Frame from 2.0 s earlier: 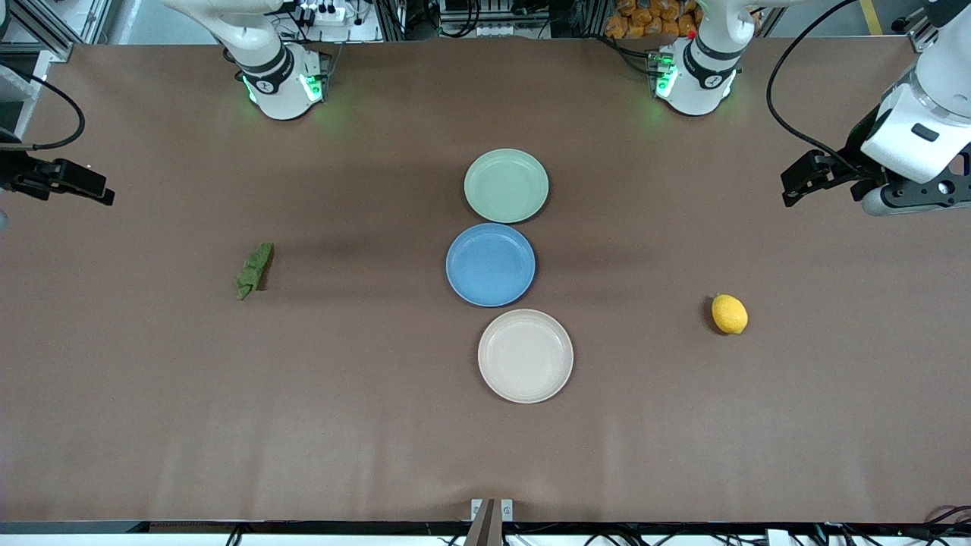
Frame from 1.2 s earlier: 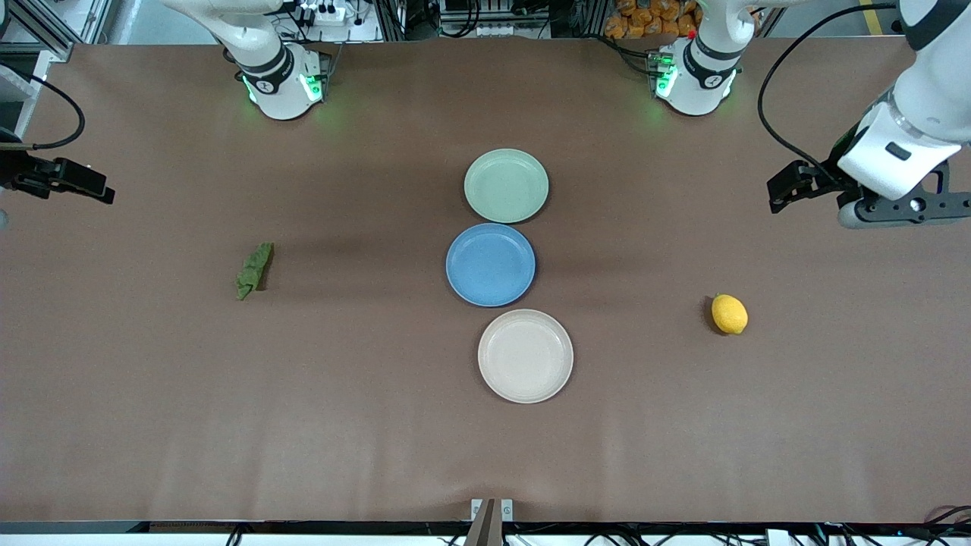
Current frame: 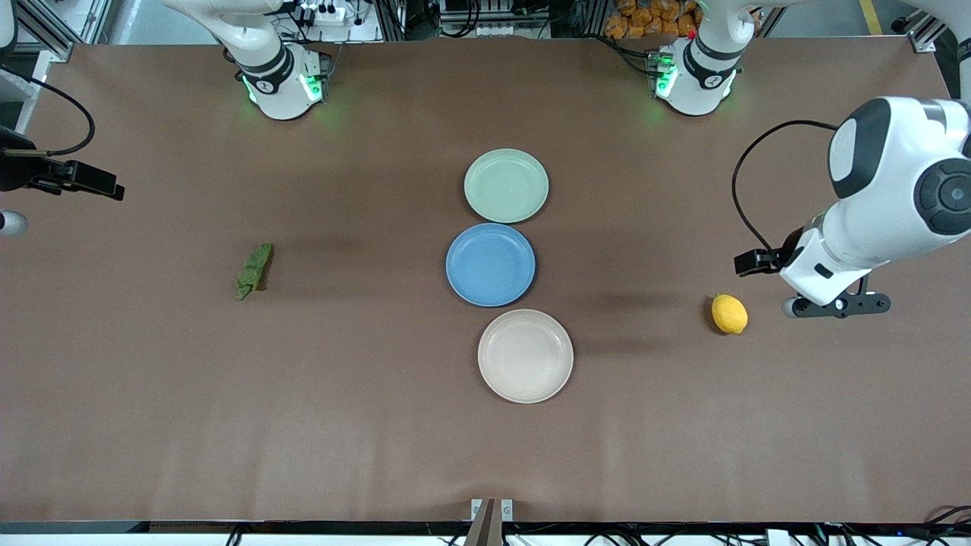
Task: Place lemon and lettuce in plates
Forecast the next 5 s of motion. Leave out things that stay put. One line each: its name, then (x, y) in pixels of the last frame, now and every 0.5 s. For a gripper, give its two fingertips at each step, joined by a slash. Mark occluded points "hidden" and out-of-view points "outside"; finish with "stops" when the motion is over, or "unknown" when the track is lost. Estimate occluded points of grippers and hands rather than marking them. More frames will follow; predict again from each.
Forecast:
yellow lemon: (730, 314) (730, 314) (730, 314) (730, 314) (729, 314) (728, 314) (727, 314) (723, 327) (706, 339) (686, 346) (650, 344)
robot's left gripper: (739, 272)/(791, 269) (733, 295)/(780, 291) (727, 313)/(770, 308) (720, 318)/(761, 314) (713, 316)/(753, 312) (707, 318)/(745, 314) (708, 324)/(737, 320) (709, 335)/(736, 332) (691, 351)/(719, 346) (670, 359)/(695, 349) (639, 360)/(662, 347)
robot's right gripper: (64, 189)/(121, 194) (68, 190)/(124, 195) (73, 196)/(127, 202) (87, 205)/(137, 212) (106, 215)/(153, 222) (118, 221)/(165, 228) (130, 232)/(174, 239) (142, 243)/(185, 249) (157, 250)/(198, 257) (165, 252)/(205, 258) (181, 253)/(218, 260)

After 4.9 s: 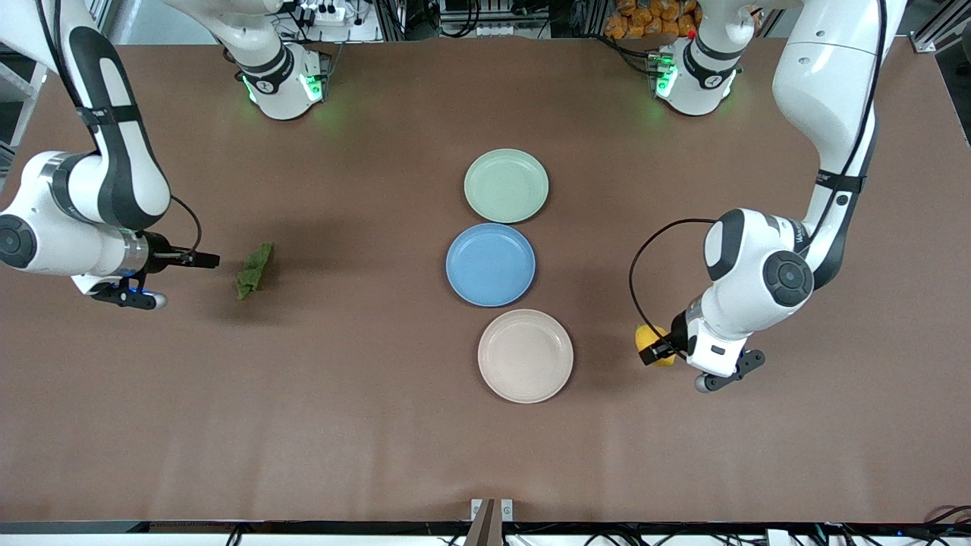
yellow lemon: (654, 344) (619, 343) (583, 349) (559, 345) (540, 351) (528, 382) (528, 384) (522, 373) stops
green lettuce leaf: (253, 270) (253, 270) (253, 270) (253, 270) (253, 270) (252, 270) (250, 270) (248, 264) (274, 250) (313, 229) (385, 192)
robot's left gripper: (641, 360)/(665, 347) (607, 359)/(630, 343) (574, 366)/(594, 348) (552, 360)/(571, 343) (531, 357)/(550, 340) (530, 361)/(559, 338) (550, 372)/(581, 351) (600, 381)/(635, 361) (645, 376)/(683, 356) (688, 366)/(726, 343) (719, 354)/(755, 329)
robot's right gripper: (178, 253)/(216, 260) (195, 252)/(230, 262) (213, 257)/(246, 268) (229, 256)/(260, 269) (237, 259)/(268, 273) (247, 263)/(262, 270) (254, 266)/(256, 267) (252, 258)/(253, 259) (247, 250)/(249, 250) (318, 230)/(321, 230) (389, 198)/(392, 199)

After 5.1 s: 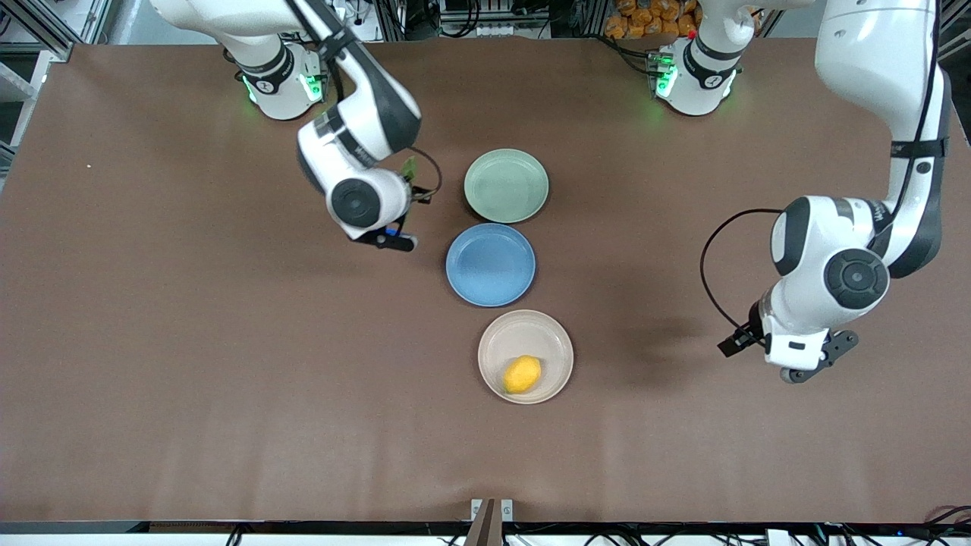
green lettuce leaf: (405, 182) (450, 180) (494, 177) (514, 178) (507, 183) (499, 182) stops
robot's left gripper: (724, 347)/(760, 321) (732, 309)/(767, 283) (735, 281)/(770, 255) (750, 266)/(788, 243) (740, 268)/(786, 256) (763, 238)/(817, 233) (772, 214)/(831, 211) (772, 202)/(832, 199) (770, 178)/(831, 176) (776, 183)/(839, 182) (774, 188)/(837, 187)
robot's right gripper: (405, 188)/(407, 188) (452, 163)/(454, 163) (486, 165)/(489, 166) (507, 172)/(509, 173) (485, 177)/(503, 181) (460, 178)/(497, 189) (420, 196)/(460, 206) (338, 222)/(381, 230) (265, 236)/(311, 240) (208, 226)/(257, 231) (167, 209)/(223, 216)

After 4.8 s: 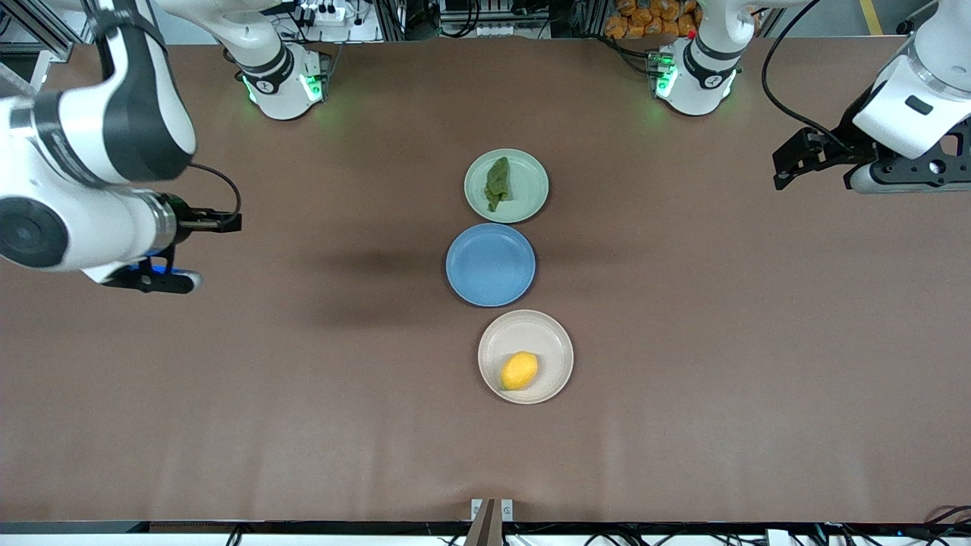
robot's right gripper: (179, 212)/(234, 218) (143, 211)/(199, 219) (114, 210)/(168, 218) (90, 196)/(145, 204) (93, 191)/(147, 198) (89, 192)/(144, 199) (84, 197)/(139, 204) (81, 197)/(136, 204) (70, 188)/(127, 196) stops

